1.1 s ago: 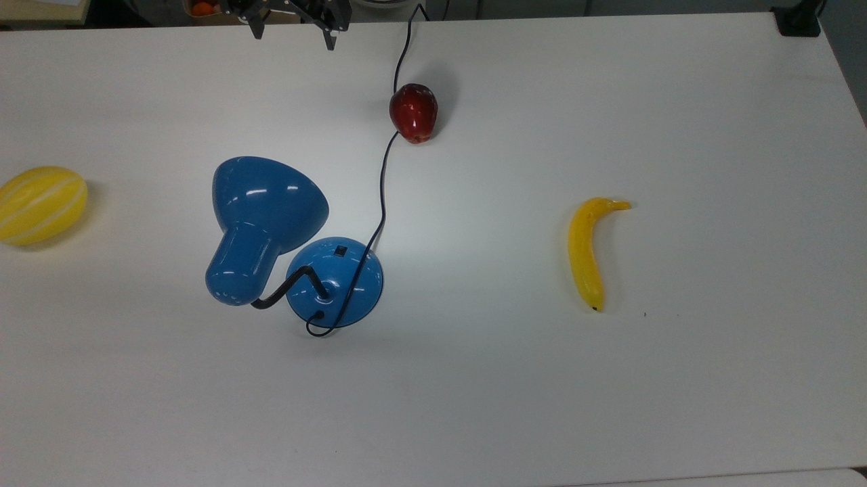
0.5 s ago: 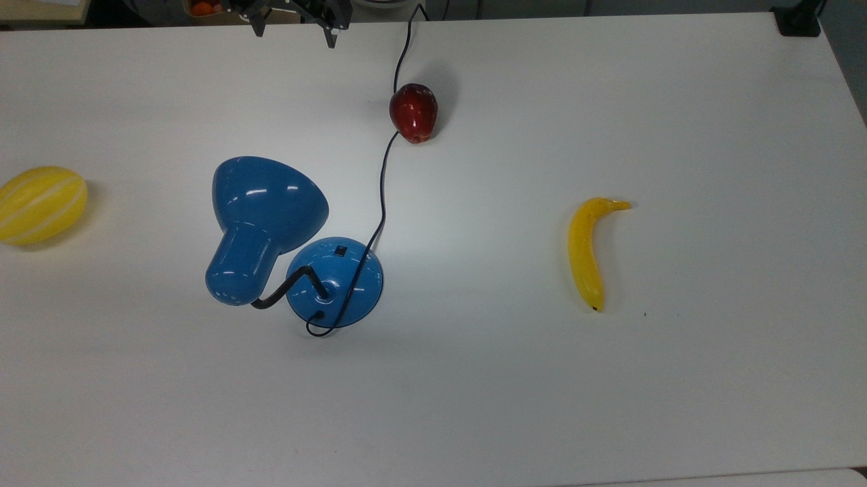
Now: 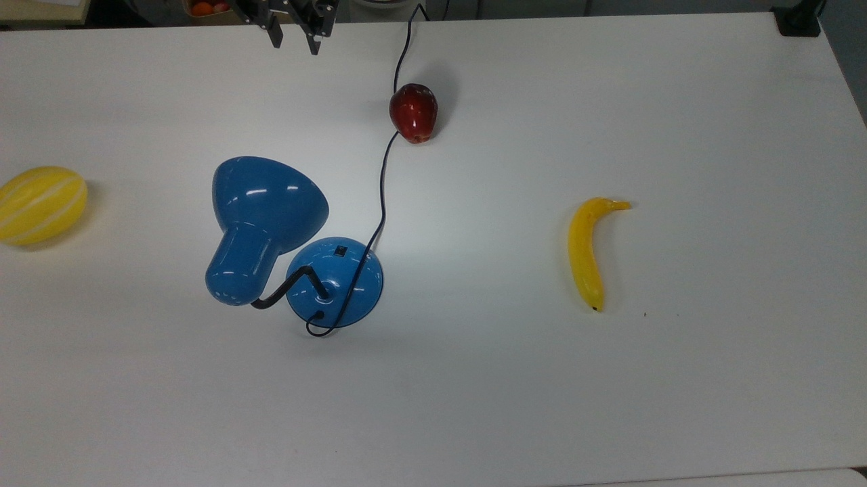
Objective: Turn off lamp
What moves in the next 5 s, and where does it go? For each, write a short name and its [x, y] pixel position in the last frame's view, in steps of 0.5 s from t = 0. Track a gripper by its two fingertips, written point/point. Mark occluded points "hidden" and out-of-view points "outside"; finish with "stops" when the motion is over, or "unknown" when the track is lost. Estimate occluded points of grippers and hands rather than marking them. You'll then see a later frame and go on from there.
gripper: [283, 48]/[319, 54] [300, 87]/[300, 87] [303, 132]/[304, 132] [314, 175]/[314, 175] [324, 207]/[325, 207] [331, 212]/[331, 212] [333, 219]/[333, 219] [333, 221]/[334, 221] [334, 224]/[334, 224] [340, 245]/[341, 245] [348, 249]/[349, 249]

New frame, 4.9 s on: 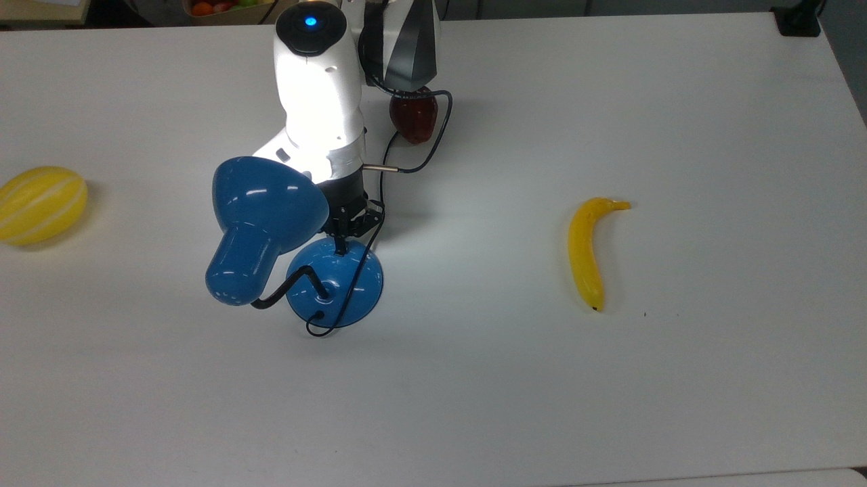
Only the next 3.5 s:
gripper: [346, 248]/[347, 248] [350, 249]/[350, 249] [350, 248]/[351, 249] [351, 248]/[351, 248] [352, 245]/[353, 245] [354, 222]/[354, 222] [323, 118]/[331, 119] [275, 48]/[335, 57]

